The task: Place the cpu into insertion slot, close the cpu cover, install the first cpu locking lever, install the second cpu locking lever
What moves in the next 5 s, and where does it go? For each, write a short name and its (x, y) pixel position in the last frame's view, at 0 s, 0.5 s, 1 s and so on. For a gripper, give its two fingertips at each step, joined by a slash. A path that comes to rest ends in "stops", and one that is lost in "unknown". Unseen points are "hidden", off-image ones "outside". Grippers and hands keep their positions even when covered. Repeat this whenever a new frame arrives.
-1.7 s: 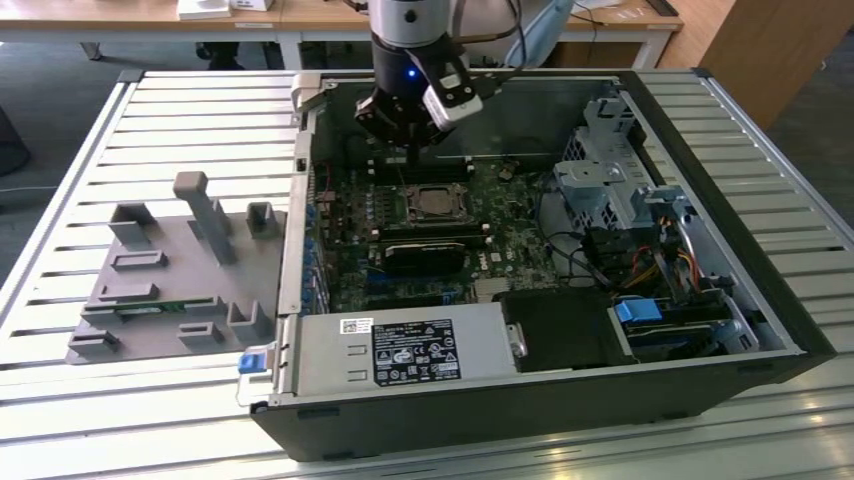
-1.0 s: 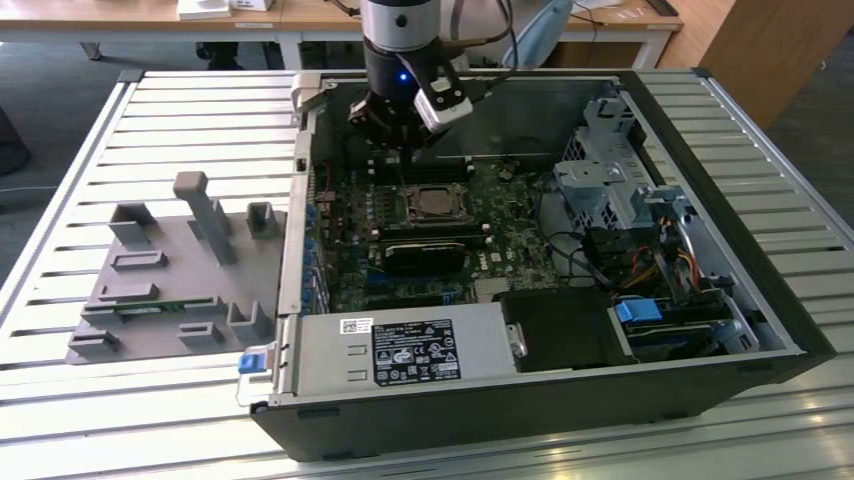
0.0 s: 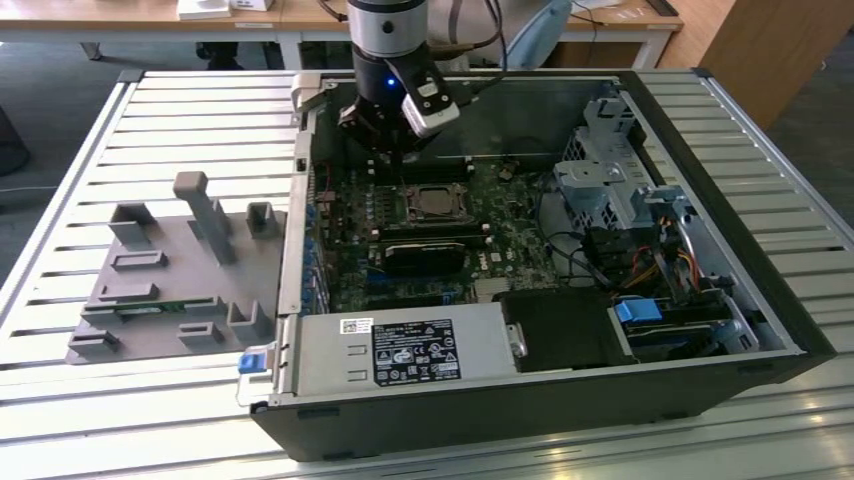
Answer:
metal cpu locking lever: (402, 176) (402, 176) (402, 176) (402, 176) (402, 176) (402, 176) (402, 176) (402, 176) (403, 175) (420, 176) (427, 176)
gripper: (400, 180)/(400, 180) (394, 181)/(393, 181) (391, 181)/(390, 181) (389, 178)/(389, 178) (389, 174)/(388, 175) (388, 172)/(388, 172) (388, 171)/(388, 171) (391, 170)/(390, 170) (396, 170)/(396, 170) (409, 170)/(409, 170) (420, 170)/(420, 170)

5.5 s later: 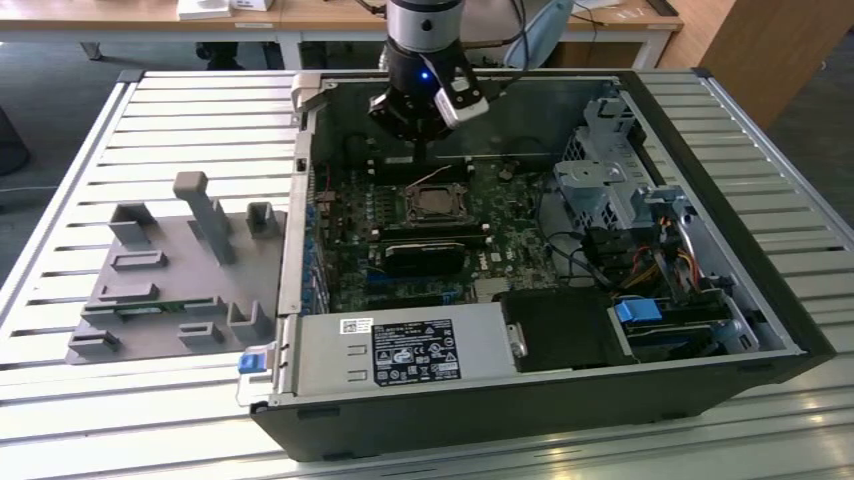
gripper: (420, 166)/(420, 166) (421, 167)/(421, 167) (422, 169)/(422, 169) (425, 170)/(425, 170) (428, 172)/(428, 172) (430, 173)/(430, 173) (433, 174)/(432, 174) (436, 174)/(435, 174) (438, 175)/(438, 175) stops

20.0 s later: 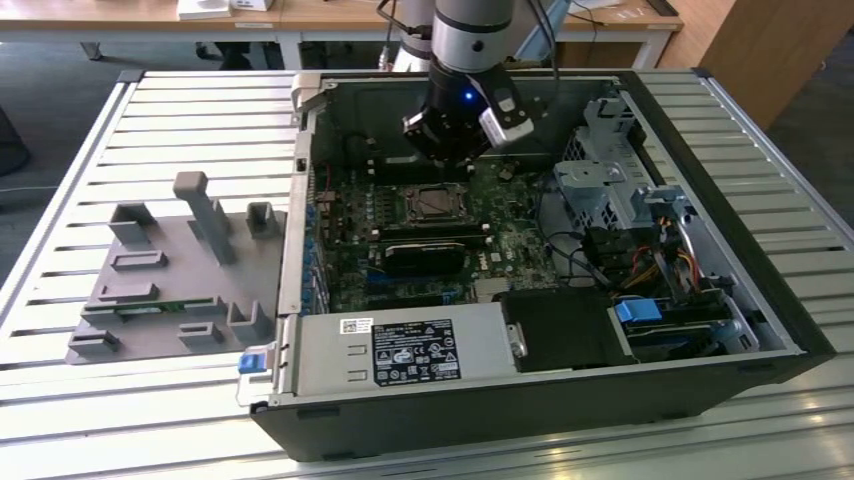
gripper: (447, 185)/(447, 185) (447, 188)/(447, 188) (448, 193)/(447, 193) (449, 197)/(448, 197) (449, 200)/(449, 200) (450, 203)/(449, 203) (450, 204)/(450, 204) (450, 205)/(450, 205) (451, 207)/(450, 207) stops

